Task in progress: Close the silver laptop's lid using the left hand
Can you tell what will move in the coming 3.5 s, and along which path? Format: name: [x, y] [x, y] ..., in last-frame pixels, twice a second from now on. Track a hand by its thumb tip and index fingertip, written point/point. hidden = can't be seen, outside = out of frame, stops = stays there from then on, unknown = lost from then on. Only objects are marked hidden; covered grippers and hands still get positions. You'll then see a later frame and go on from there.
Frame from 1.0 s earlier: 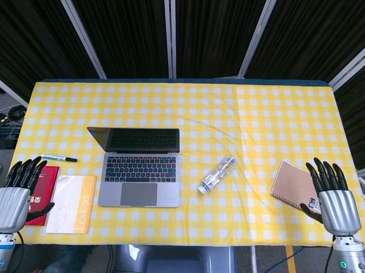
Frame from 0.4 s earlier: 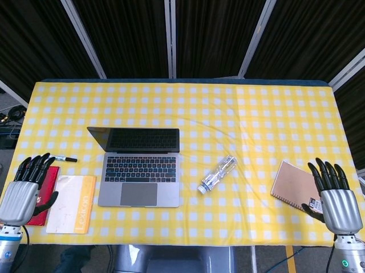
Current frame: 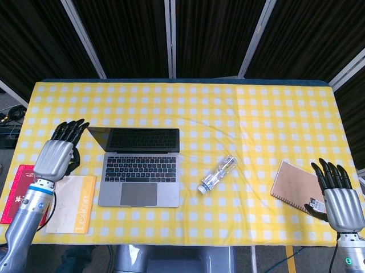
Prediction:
silver laptop: [139, 167] [139, 167] [139, 170] [139, 176] [139, 179] stops
left robot hand: [75, 148]/[89, 123] [110, 138]/[125, 122] [112, 142]/[124, 132] [108, 164]/[122, 147] [108, 180]/[123, 169] [112, 187]/[128, 183] [116, 189]/[131, 187] [116, 187]/[132, 185]

